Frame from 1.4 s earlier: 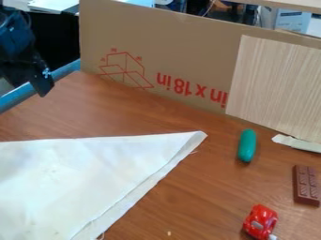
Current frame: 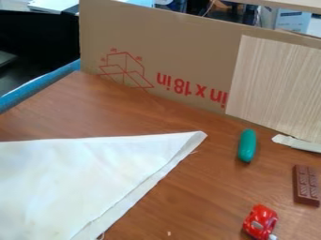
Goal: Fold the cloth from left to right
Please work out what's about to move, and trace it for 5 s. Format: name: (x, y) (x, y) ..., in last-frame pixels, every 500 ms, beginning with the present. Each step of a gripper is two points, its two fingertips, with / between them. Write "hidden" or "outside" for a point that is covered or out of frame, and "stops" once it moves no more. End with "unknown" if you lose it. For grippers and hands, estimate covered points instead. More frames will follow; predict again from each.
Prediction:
white cloth: (70, 179) (70, 179) (70, 179) (70, 179) (66, 178) (59, 177) (55, 176) (63, 181) (67, 180) (76, 180) (85, 179)
black robot gripper: outside outside outside outside outside outside outside outside (0, 125)/(1, 123) (47, 122)/(50, 121) (94, 120)/(100, 119)

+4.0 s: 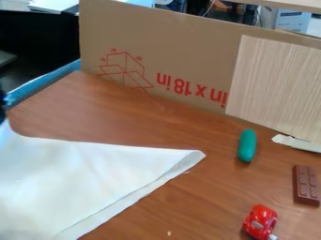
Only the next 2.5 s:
white cloth: (67, 180) (76, 180) (85, 179) (95, 180) (95, 180) (90, 184)
black robot gripper: (0, 125)/(1, 123) (47, 122)/(50, 121) (94, 120)/(100, 119) (124, 120)/(132, 120) (130, 124)/(146, 123) (110, 117)/(144, 111)

